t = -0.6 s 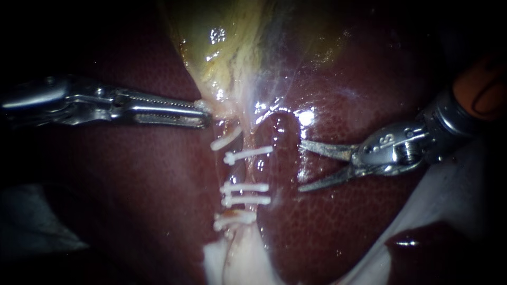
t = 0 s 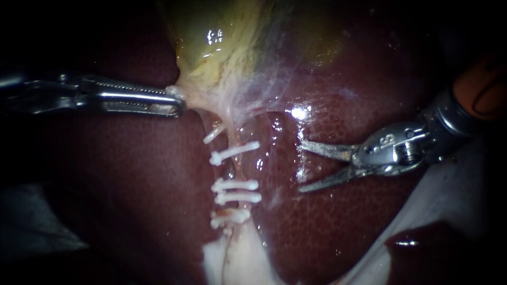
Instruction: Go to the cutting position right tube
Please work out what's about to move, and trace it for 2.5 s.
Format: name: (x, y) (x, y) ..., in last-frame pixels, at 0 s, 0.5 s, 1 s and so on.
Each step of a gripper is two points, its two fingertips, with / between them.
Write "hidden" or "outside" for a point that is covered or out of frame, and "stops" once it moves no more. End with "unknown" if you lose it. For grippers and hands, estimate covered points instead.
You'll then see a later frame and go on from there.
intact tube with white clips: (239, 169) (240, 171) (240, 171) (240, 171) (238, 172) (227, 173)
right gripper: (302, 145)/(299, 190) (269, 154)/(268, 194) (259, 157)/(252, 191) (243, 162)/(226, 192) (219, 165)/(227, 195) (194, 165)/(200, 197)

